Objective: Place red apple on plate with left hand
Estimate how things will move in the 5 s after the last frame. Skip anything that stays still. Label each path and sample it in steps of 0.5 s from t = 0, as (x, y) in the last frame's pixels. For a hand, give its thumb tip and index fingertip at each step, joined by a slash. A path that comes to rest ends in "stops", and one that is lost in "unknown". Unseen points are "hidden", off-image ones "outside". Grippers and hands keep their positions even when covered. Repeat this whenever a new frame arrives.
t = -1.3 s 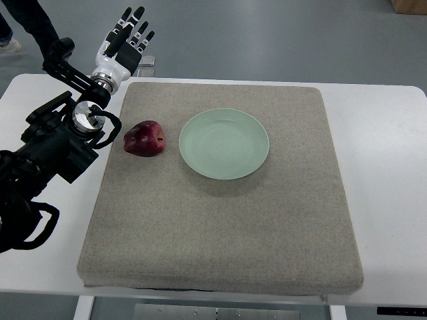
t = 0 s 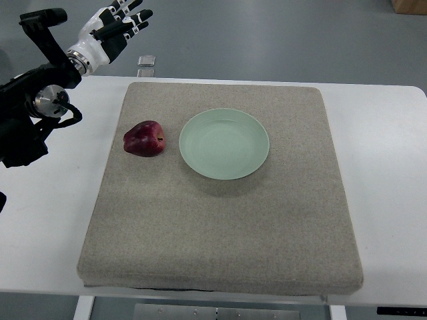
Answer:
red apple: (145, 139) (145, 139) (145, 139) (145, 139) (145, 139) (145, 139) (145, 139) (145, 138) (153, 135) (179, 130) (201, 127)
black and white robot hand: (151, 13)/(127, 0) (165, 69)/(166, 31) (148, 123)/(169, 80) (134, 144)/(167, 106) (136, 150)/(171, 114) (141, 156)/(173, 120) (142, 157)/(172, 124) (143, 158)/(170, 128) (152, 155)/(175, 129) (177, 150)/(200, 123) (198, 148)/(223, 120)

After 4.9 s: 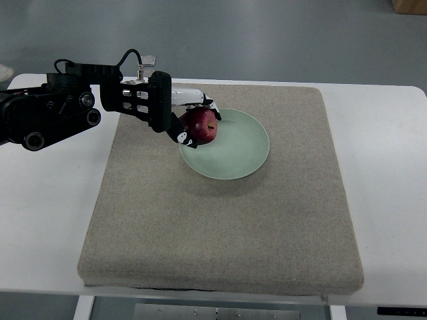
red apple: (198, 126) (208, 130) (212, 133) (214, 135) (209, 133) (204, 130) stops
black and white robot hand: (195, 147)/(220, 119) (206, 151)/(229, 123) (209, 153)/(233, 124) (207, 149)/(233, 113) (200, 124)/(218, 81) (192, 99)/(202, 50) (174, 76)/(178, 41) (156, 53)/(155, 31) (138, 31)/(132, 22) (121, 29)/(122, 15) (119, 28)/(121, 13)

